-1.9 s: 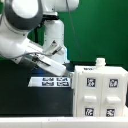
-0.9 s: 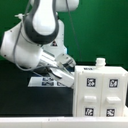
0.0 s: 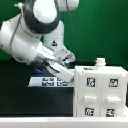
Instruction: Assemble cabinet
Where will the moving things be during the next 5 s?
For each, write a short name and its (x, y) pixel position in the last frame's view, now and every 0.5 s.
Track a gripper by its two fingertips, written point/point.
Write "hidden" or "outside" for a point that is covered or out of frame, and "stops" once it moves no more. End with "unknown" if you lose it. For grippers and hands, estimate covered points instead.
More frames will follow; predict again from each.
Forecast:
white rectangular cabinet top: (86, 77) (77, 70) (72, 71) (72, 71) (71, 72) (71, 72) (70, 79) (65, 81) (59, 84) (57, 86) (58, 87)
gripper: (73, 77)/(75, 80) (66, 69)/(68, 70) (61, 69)/(64, 69) (61, 69)/(63, 70) (62, 69)/(62, 72) (62, 69)/(62, 72) (60, 78)/(62, 78) (54, 82)/(59, 80) (47, 87)/(54, 83) (39, 89)/(56, 80) (29, 88)/(51, 79)

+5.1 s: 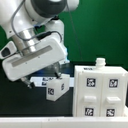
white rectangular cabinet top: (58, 87) (58, 87) (58, 87) (58, 87) (58, 87) (58, 87) (58, 87) (59, 86) (57, 78) (55, 70) (56, 68)
gripper: (34, 88)/(56, 79) (43, 86)/(64, 81) (38, 86)/(59, 83) (41, 84)/(61, 81) (43, 84)/(62, 80) (44, 89)/(62, 89) (44, 89)/(62, 92) (49, 90)/(56, 91) (48, 78)/(54, 79) (46, 76)/(52, 74) (48, 74)/(53, 69)

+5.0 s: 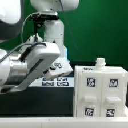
white rectangular cabinet top: (56, 68) (55, 73) (53, 78) (51, 84) (52, 92) stops
gripper: (48, 74)/(53, 69) (46, 79)/(50, 71) (42, 81)/(45, 72) (40, 84)/(44, 69) (31, 87)/(39, 61) (31, 84)/(44, 62) (28, 84)/(43, 63) (25, 77)/(49, 64) (28, 76)/(56, 72) (31, 78)/(58, 76) (34, 84)/(56, 85)

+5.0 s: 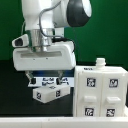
white rectangular cabinet top: (52, 92) (52, 92) (52, 92) (52, 91) (53, 84) (56, 62) (64, 50) (71, 47) (78, 40) (94, 42) (103, 50)
gripper: (34, 84)/(56, 85) (44, 84)/(63, 86) (42, 86)/(61, 89) (45, 89)/(60, 93) (45, 75)/(59, 77) (51, 52)/(67, 51) (53, 52)/(73, 53) (59, 48)/(80, 48) (72, 34)/(95, 33) (80, 40)/(103, 39) (92, 50)/(116, 49)

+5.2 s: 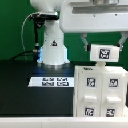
white rectangular cabinet top: (104, 53) (102, 57) (104, 59) (103, 59) (102, 59) (102, 59) (103, 59) (100, 59) stops
gripper: (91, 51)/(115, 50) (89, 57)/(113, 57) (90, 57)/(114, 57) (90, 57)/(114, 58) (95, 57)/(116, 59) (99, 56)/(108, 60) (103, 55)/(106, 60) (104, 55)/(103, 60) (102, 42)/(118, 44) (96, 46)/outside (94, 48)/outside

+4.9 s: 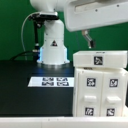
white rectangular cabinet top: (100, 59) (100, 59) (100, 59) (101, 59) (101, 57) (98, 58) stops
white two-door cabinet body: (101, 94) (101, 94) (101, 94) (101, 94) (99, 93) (98, 93) stops
gripper: (95, 47)/outside (97, 49)/(127, 44) (101, 55)/(116, 49) (100, 58)/(114, 52) (105, 51)/(112, 50) (105, 53)/(105, 53) (103, 46)/(110, 45) (100, 51)/(110, 48) (98, 53)/(110, 49) (89, 57)/(103, 51) (90, 60)/(101, 55)

